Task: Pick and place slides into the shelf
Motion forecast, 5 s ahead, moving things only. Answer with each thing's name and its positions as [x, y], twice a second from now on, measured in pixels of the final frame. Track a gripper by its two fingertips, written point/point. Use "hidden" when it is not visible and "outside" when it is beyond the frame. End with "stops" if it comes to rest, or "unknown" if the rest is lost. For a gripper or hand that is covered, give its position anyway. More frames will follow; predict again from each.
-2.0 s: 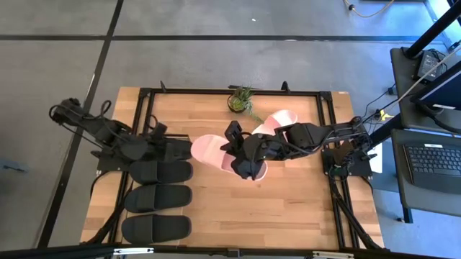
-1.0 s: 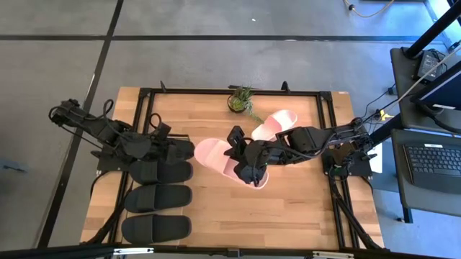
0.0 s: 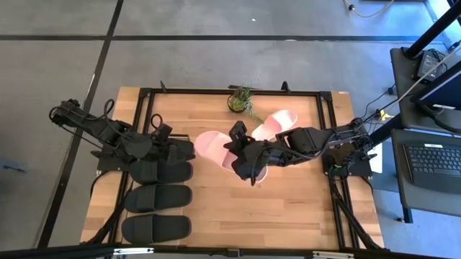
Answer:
pink slide sandal: [230, 156] [228, 158] [228, 162] [229, 164] [229, 164] [228, 167] [227, 168] [226, 169] [227, 171] stops
robot's left gripper: [192, 155]/[196, 157] [194, 151]/[198, 153] [196, 151]/[200, 152] [201, 154]/[203, 155] [202, 154]/[203, 154] [203, 155]/[203, 155] [202, 155]/[203, 156] [202, 156]/[203, 156] stops
robot's right gripper: [225, 147]/[225, 146] [223, 149]/[223, 148] [222, 155]/[222, 154] [222, 155]/[222, 155] [224, 156]/[222, 154] [228, 156]/[226, 153] [232, 158]/[231, 155] [260, 164]/[260, 149] [272, 174]/[274, 157] [268, 196]/[267, 182] [259, 186]/[260, 179]

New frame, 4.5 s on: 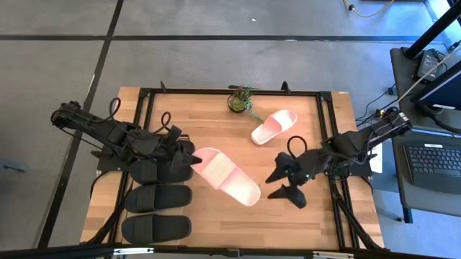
pink slide sandal: [225, 176] [226, 174] [227, 172] [228, 169] [229, 162] [229, 155] [229, 153] [228, 154] [228, 156] [229, 167] [223, 173]
robot's left gripper: [202, 160]/[202, 160] [202, 159]/[203, 160] [204, 156]/[204, 157] [205, 153]/[205, 154] [206, 147]/[207, 148] [205, 140]/[205, 140] [204, 139]/[205, 140] [204, 141]/[204, 142] [203, 143]/[203, 147] [196, 137]/[196, 143] [178, 122]/[176, 129]
robot's right gripper: [268, 198]/[266, 184] [259, 186]/[260, 179] [257, 179]/[257, 171] [253, 171]/[254, 164] [254, 174]/[254, 167] [255, 176]/[255, 170] [255, 174]/[255, 171] [255, 174]/[255, 172] [256, 175]/[255, 173] [257, 179]/[257, 177] [272, 194]/[273, 193]

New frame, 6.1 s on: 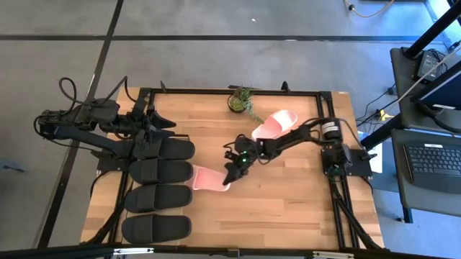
pink slide sandal: [196, 177] [175, 173] [170, 172] [170, 172] [170, 172] [170, 171] [170, 171] [172, 170] stops
robot's right gripper: [223, 184]/[225, 184] [198, 177]/[199, 177] [197, 178]/[198, 177] [198, 177]/[200, 176] [196, 176]/[199, 175] [195, 174]/[199, 173] [195, 173]/[199, 172] [196, 172]/[201, 170] [201, 170]/[206, 167] stops

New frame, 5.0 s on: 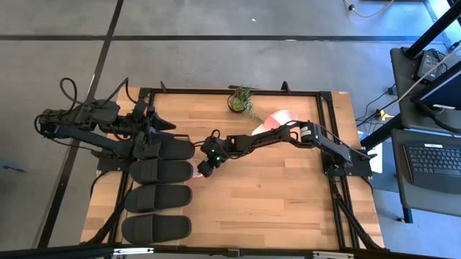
pink slide sandal: [174, 170] [174, 169] [174, 170] [176, 172] [177, 175] [178, 177] stops
robot's right gripper: [202, 169]/[207, 165] [201, 165]/[205, 159] [203, 167]/[207, 161] [203, 171]/[207, 164] [203, 173]/[207, 166] [203, 177]/[206, 170] [203, 177]/[206, 170] [202, 176]/[205, 169] [205, 172]/[208, 165] [211, 175]/[210, 166] [209, 177]/[207, 168]

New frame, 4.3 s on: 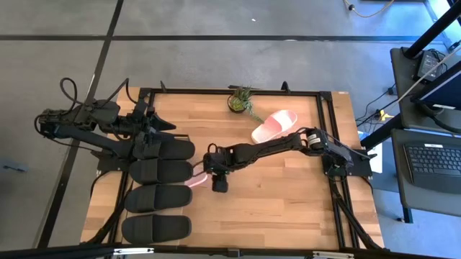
robot's right gripper: [213, 178]/[213, 169] [211, 176]/[209, 167] [206, 179]/[204, 170] [203, 186]/[201, 177] [207, 178]/[208, 169] [219, 155]/[221, 145] [254, 146]/[257, 138] [255, 149]/[257, 141] [256, 142]/[258, 135] [258, 141]/[261, 134] [258, 141]/[259, 139]

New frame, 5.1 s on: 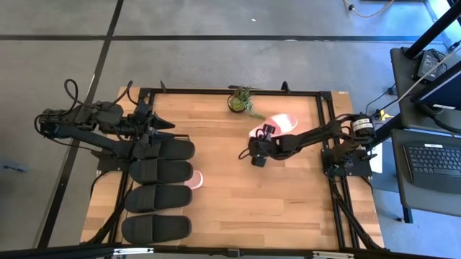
pink slide sandal: [274, 128] [249, 142] [223, 156] [218, 161] [218, 165] [218, 168] stops
robot's left gripper: [176, 127]/[176, 136] [176, 127]/[176, 136] [176, 127]/[176, 136] [180, 128]/[179, 128] [185, 137]/[186, 135] [189, 141]/[191, 137] [194, 142]/[195, 138] [195, 141]/[197, 137] [197, 138]/[198, 133] [200, 142]/[202, 138] [202, 143]/[202, 142]
robot's right gripper: [255, 142]/[256, 140] [231, 153]/[231, 151] [226, 176]/[225, 173] [230, 191]/[228, 189] [237, 199]/[235, 198] [244, 198]/[242, 197] stops

